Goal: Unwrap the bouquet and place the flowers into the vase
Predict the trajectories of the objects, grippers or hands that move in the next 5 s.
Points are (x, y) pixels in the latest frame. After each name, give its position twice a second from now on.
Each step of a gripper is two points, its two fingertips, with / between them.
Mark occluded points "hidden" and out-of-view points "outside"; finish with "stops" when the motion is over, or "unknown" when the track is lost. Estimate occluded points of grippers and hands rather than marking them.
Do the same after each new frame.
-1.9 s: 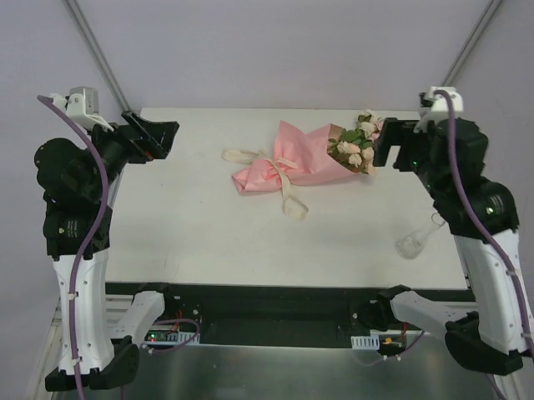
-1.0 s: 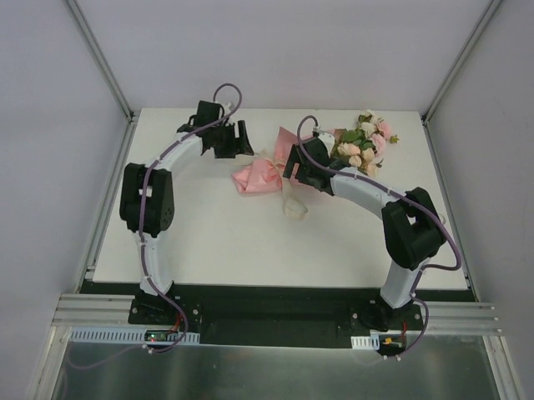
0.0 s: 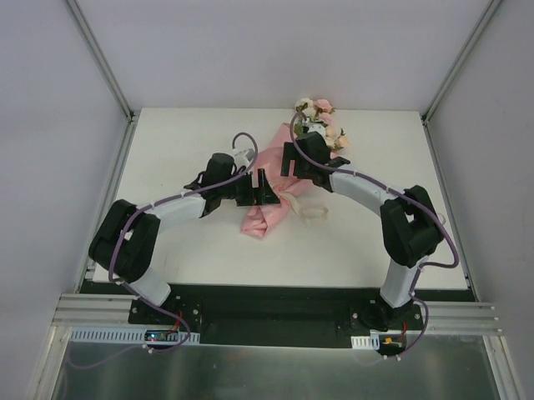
cream ribbon: (288, 199) (279, 202) (275, 204) (278, 203) (277, 198) (275, 192) (288, 181) (311, 179) (329, 188) (325, 202) (299, 215)
robot's left gripper: (262, 200)/(279, 199) (223, 194)/(242, 186) (237, 198)/(244, 195) (250, 199)/(258, 198) (252, 203)/(254, 203) (253, 204)/(254, 203) (253, 204)/(253, 203) (253, 204)/(253, 203) (253, 204)/(254, 203) (254, 204)/(254, 204) (245, 194)/(260, 193)
robot's right gripper: (285, 168)/(311, 169) (268, 173)/(295, 174) (271, 184)/(284, 187) (263, 183)/(277, 187) (264, 184)/(265, 184) (273, 159)/(273, 159) (343, 145)/(343, 145) (393, 153)/(393, 153) (412, 175)/(412, 175) (420, 177)/(420, 177) (333, 214)/(351, 215)

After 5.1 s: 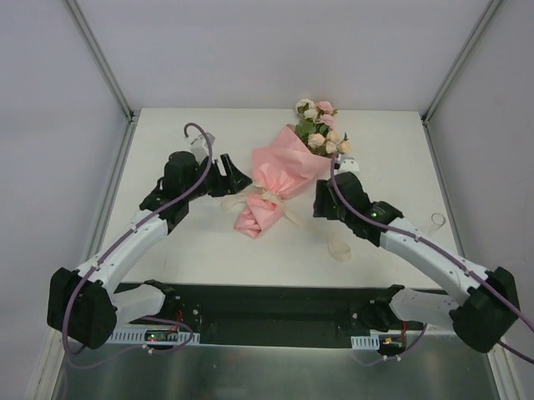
cream ribbon: (290, 219) (290, 219) (290, 219) (292, 222) (292, 223) (292, 223) (292, 223) (292, 223) (292, 222) (291, 219) (288, 207)
robot's left gripper: (234, 181)/(250, 179) (220, 171)/(229, 162) (253, 175)/(258, 170) (247, 193)/(255, 187) (245, 194)/(255, 189) (235, 188)/(248, 186) (239, 193)/(255, 193) (239, 193)/(252, 194) (243, 192)/(244, 193) (242, 176)/(242, 176) (254, 143)/(255, 143)
robot's right gripper: (315, 204)/(333, 204) (265, 208)/(279, 204) (268, 206)/(283, 203) (272, 204)/(286, 201) (272, 204)/(286, 201) (272, 204)/(286, 202) (272, 204)/(286, 201) (272, 204)/(285, 202) (272, 204)/(285, 202) (271, 206)/(283, 205) (271, 207)/(283, 206)

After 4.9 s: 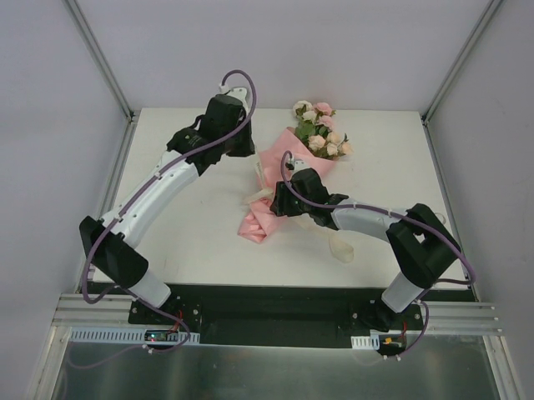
cream ribbon: (290, 209) (272, 193) (256, 197) (245, 196) (252, 203) (259, 210) (260, 219) stops
robot's left gripper: (253, 147)/(254, 147) (199, 117)/(201, 117) (145, 136)/(147, 136) (96, 143)/(97, 142) (117, 161)/(119, 160) (126, 167)/(128, 167) (197, 183)/(213, 182) (260, 214)/(261, 214) (268, 208)/(271, 208) (267, 219)/(267, 219) (266, 219)/(267, 219)
robot's right gripper: (271, 207)/(282, 206) (274, 205)/(286, 204) (275, 206)/(286, 205) (277, 207)/(283, 206) (288, 197)/(289, 197) (311, 209)/(313, 209) (293, 206)/(301, 205) (276, 200)/(276, 200) (276, 209)/(276, 209) (282, 194)/(282, 194) (279, 198)/(281, 198)

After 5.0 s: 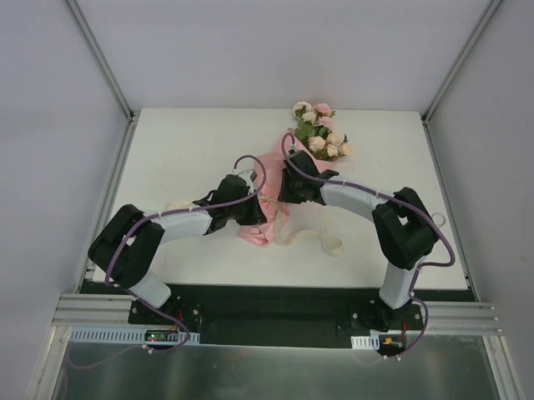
cream ribbon: (262, 218) (262, 218) (262, 218) (262, 218) (262, 218) (262, 217) (262, 216) (265, 214) (275, 209) (293, 191) (330, 151)
robot's right gripper: (279, 198)/(283, 199) (276, 197)/(279, 196) (278, 204)/(280, 202) (277, 201)/(281, 197) (279, 197)/(283, 193) (275, 197)/(279, 193) (278, 191)/(278, 191) (280, 184)/(280, 184) (289, 184)/(289, 184) (312, 158)/(312, 158) (397, 84)/(397, 84)

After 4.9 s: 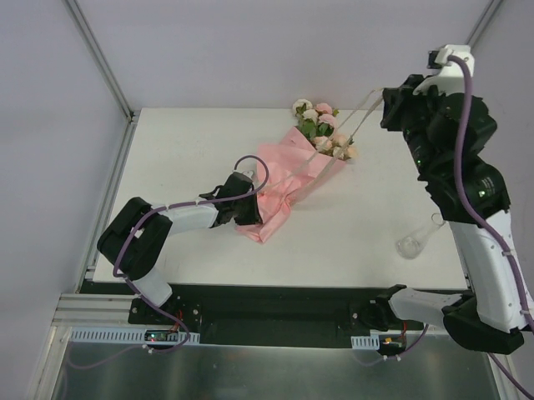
cream ribbon: (325, 154) (368, 129) (406, 132) (417, 152) (413, 169) (401, 181) (395, 186) stops
robot's left gripper: (261, 221)/(262, 221) (260, 219)/(261, 219) (259, 219)/(260, 219) (259, 219)/(260, 219) (260, 219)/(260, 219) (266, 210)/(277, 212) (240, 191)/(264, 195) (234, 214)/(252, 210) (245, 219)/(255, 216) (270, 217)/(272, 217) (293, 236)/(312, 248)
robot's right gripper: (389, 89)/(389, 89) (463, 20)/(463, 20) (513, 36)/(513, 36) outside (486, 60)/(486, 60) (434, 141)/(435, 141) (392, 142)/(418, 152) (311, 221)/(331, 221) (337, 215)/(361, 212) (341, 212)/(366, 209) (355, 203)/(382, 205)

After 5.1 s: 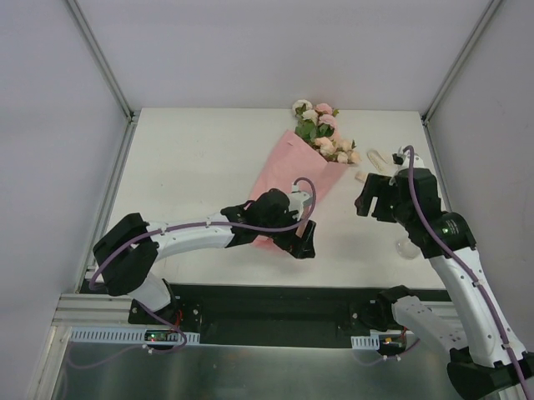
pink wrapping paper: (295, 188) (309, 201) (310, 208) (309, 209) (307, 208) (305, 205) (297, 197) (289, 197) (289, 202) (287, 205) (285, 208)
robot's left gripper: (297, 241)/(315, 255) (293, 250)/(307, 266) (279, 202)/(302, 213) (283, 204)/(300, 219) (277, 194)/(280, 197) (224, 173)/(228, 173) (177, 174)/(209, 172) (192, 180)/(220, 181) (198, 186)/(225, 187) (196, 174)/(223, 176) (237, 196)/(252, 194)
robot's right gripper: (358, 202)/(384, 205) (346, 196)/(368, 195) (329, 227)/(340, 227) (336, 242)/(346, 243) (328, 239)/(338, 239) (289, 231)/(298, 232) (259, 234)/(270, 233) (263, 227)/(279, 226) (258, 228)/(274, 226) (234, 289)/(250, 274) (275, 255)/(295, 245)

